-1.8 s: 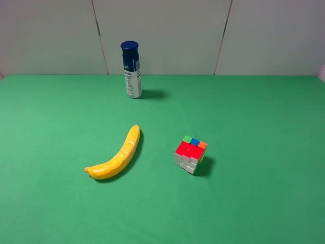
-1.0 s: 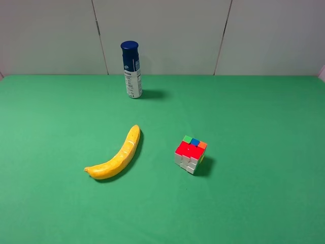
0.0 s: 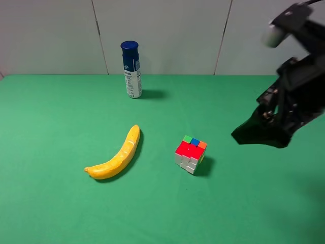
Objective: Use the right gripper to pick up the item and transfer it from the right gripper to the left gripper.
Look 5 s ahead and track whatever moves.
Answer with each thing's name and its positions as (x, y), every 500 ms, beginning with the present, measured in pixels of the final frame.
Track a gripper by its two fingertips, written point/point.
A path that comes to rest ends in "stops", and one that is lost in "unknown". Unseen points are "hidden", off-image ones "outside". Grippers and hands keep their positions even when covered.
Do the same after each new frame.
Rubik's cube: (191, 155) (191, 155) (191, 155) (191, 155) (191, 155) (190, 155) (191, 152) (191, 140) (189, 120) (183, 104) (172, 95)
right gripper: (235, 139)/(265, 118) (213, 148)/(237, 126) (192, 157)/(209, 134) (183, 162)/(199, 139) (181, 171)/(197, 145) (183, 164)/(195, 147) (184, 161)/(195, 145) (183, 149)/(196, 133) (179, 128)/(195, 112) (173, 111)/(192, 96) (159, 102)/(182, 87)

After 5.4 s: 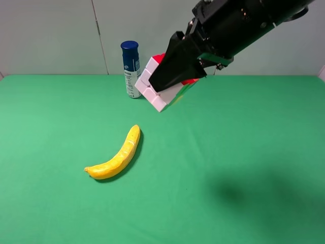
Rubik's cube: (167, 80) (165, 77) (163, 72) (159, 65) (153, 65) (147, 63) (140, 60) (138, 53) (136, 45) (135, 45) (132, 51)
left gripper: outside outside outside (88, 109)/(54, 48) (129, 108)/(96, 43) (138, 102)/(104, 37) (147, 96)/(113, 30) (151, 85)/(118, 24) (149, 77)/(125, 32) (149, 77)/(125, 32) (146, 81)/(121, 37)
right gripper: (153, 86)/(177, 72) (150, 83)/(175, 70) (147, 75)/(174, 64) (142, 66)/(170, 56) (136, 65)/(165, 56) (130, 63)/(159, 54) (124, 61)/(154, 53) (122, 54)/(151, 46) (120, 46)/(149, 40) (120, 47)/(150, 41) (118, 53)/(156, 57)

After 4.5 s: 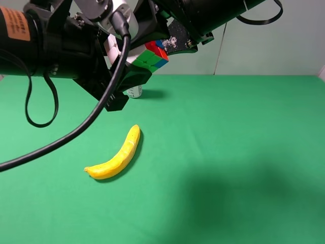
Rubik's cube: (136, 45) (133, 51) (127, 66) (120, 89) (120, 92) (122, 91) (131, 98) (144, 109) stops
left gripper: (149, 77)/(125, 32) (146, 81)/(122, 37) (139, 94)/(116, 51) (130, 117)/(108, 74) (130, 119)/(108, 76) (132, 119)/(110, 75) (141, 126)/(118, 81) (154, 139)/(130, 90) stops
right gripper: (120, 46)/(149, 40) (118, 53)/(156, 57) (118, 58)/(160, 69) (132, 69)/(170, 72) (173, 80)/(206, 68) (235, 75)/(264, 64) (277, 77)/(305, 66) outside outside outside outside

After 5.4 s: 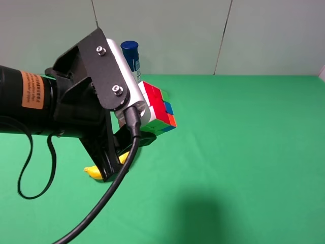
Rubik's cube: (144, 109) (144, 109) (142, 109) (118, 107) (76, 91) (69, 89) (79, 95) (85, 111) (88, 117) (89, 121) (89, 121)
left gripper: (154, 139)/(130, 90) (154, 139)/(130, 90) (152, 139)/(128, 91) (127, 134)/(107, 93) (86, 113)/(68, 81) (78, 106)/(64, 81) (85, 109)/(75, 89) (92, 125)/(82, 106) (94, 130)/(84, 112) (99, 131)/(78, 106) (84, 112)/(59, 85)

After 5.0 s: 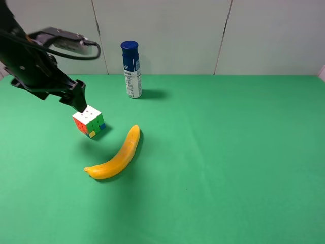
left gripper: (83, 110)/(57, 83) (36, 92)/(21, 58) (8, 80)/(0, 43) outside outside outside outside outside outside outside outside

